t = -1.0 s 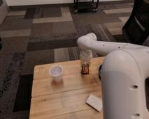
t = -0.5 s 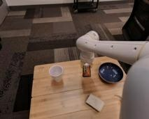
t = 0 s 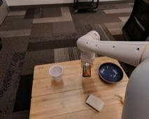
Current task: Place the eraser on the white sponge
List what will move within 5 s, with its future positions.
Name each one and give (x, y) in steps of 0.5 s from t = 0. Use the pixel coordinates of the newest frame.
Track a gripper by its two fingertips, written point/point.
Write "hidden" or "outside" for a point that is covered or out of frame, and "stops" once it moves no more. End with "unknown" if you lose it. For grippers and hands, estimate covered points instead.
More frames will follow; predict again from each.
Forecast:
eraser in orange and black sleeve: (87, 70) (86, 75) (90, 83) (93, 94) (98, 101) (99, 105) (99, 105) (99, 103) (98, 103) (98, 104) (98, 105)
robot's right gripper: (87, 66)/(88, 66) (87, 71)/(88, 71) (91, 79)/(92, 79) (94, 89)/(95, 89) (96, 95)/(97, 95) (95, 99)/(96, 98) (95, 98)/(95, 97) (93, 97)/(94, 96) (93, 99)/(93, 98) stops

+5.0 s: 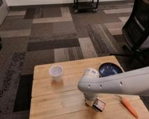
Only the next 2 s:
robot's right gripper: (92, 100)/(93, 98) (92, 100)/(93, 98) (92, 102)/(94, 97) (89, 107)/(96, 91) (89, 107)/(97, 91)

